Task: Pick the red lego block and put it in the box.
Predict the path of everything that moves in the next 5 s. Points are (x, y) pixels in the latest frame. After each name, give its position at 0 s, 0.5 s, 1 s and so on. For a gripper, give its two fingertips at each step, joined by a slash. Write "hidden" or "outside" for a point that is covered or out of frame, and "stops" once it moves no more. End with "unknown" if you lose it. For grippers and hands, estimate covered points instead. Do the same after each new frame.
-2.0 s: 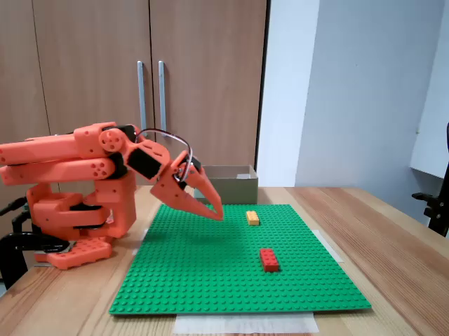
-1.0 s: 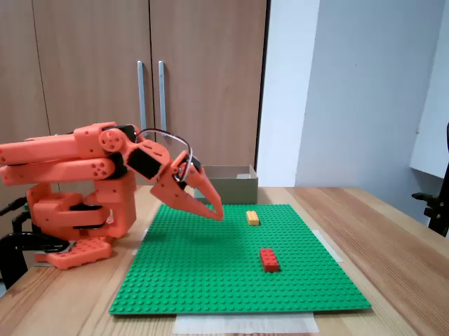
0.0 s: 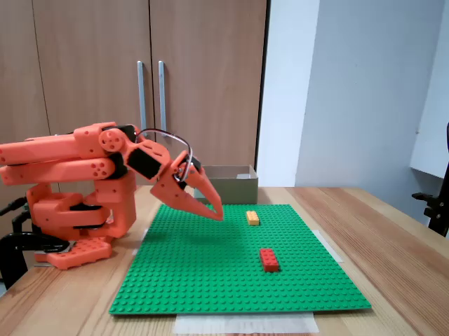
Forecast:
gripper: (217, 232)/(217, 232) (217, 232)/(217, 232) (217, 232)/(217, 232) (217, 232)/(217, 232) (217, 232)/(217, 232) (217, 232)/(217, 232) (217, 232)/(217, 232) (217, 232)/(217, 232) (214, 231)/(214, 231) (221, 212)/(221, 212) (214, 211)/(214, 211)

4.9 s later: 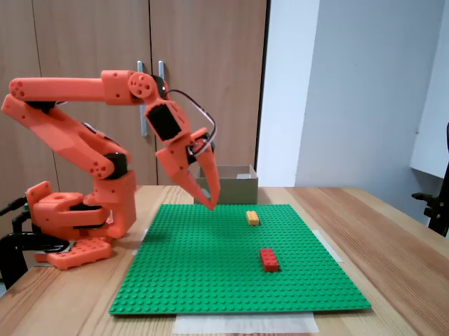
red lego block: (269, 260) (269, 260) (269, 260) (269, 260) (269, 260) (269, 260) (269, 260) (269, 260) (269, 260) (265, 257) (262, 254)
gripper: (214, 211)/(214, 211) (219, 215)/(229, 212) (223, 226)/(254, 222) (244, 240)/(281, 238) (247, 251)/(279, 249) (252, 252)/(283, 251) (250, 260)/(281, 260) (251, 263)/(281, 263) (254, 261)/(276, 261) (255, 261)/(267, 261) (255, 254)/(264, 254)

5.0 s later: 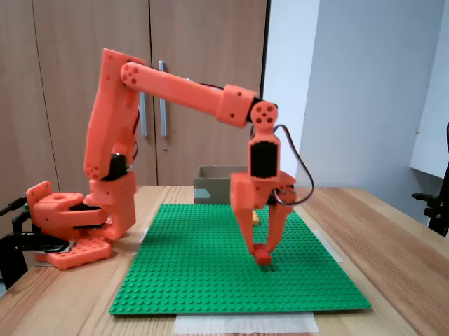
red lego block: (262, 254) (259, 182) (250, 161) (240, 159) (231, 157) (230, 170) hidden hidden hidden hidden hidden
gripper: (255, 254)/(264, 254) (254, 186)/(262, 183) (245, 165)/(252, 162) (240, 152)/(245, 149) (226, 161)/(230, 158) (226, 173)/(230, 171) (221, 183)/(225, 181) (220, 187)/(224, 185) (226, 190)/(229, 188) (225, 186)/(232, 182) (233, 157)/(233, 157)

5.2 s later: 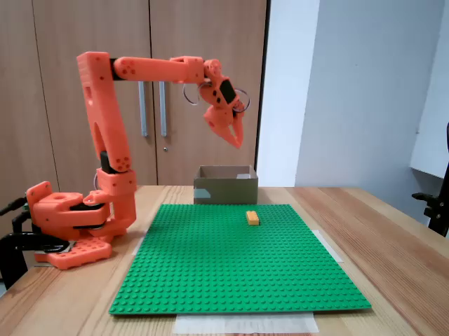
gripper: (241, 147)/(241, 147) (251, 143)/(251, 143) (239, 148)/(239, 148) (231, 151)/(231, 151) (212, 174)/(212, 174) (219, 195)/(219, 195) (218, 222)/(218, 222) (217, 232)/(217, 232) stops

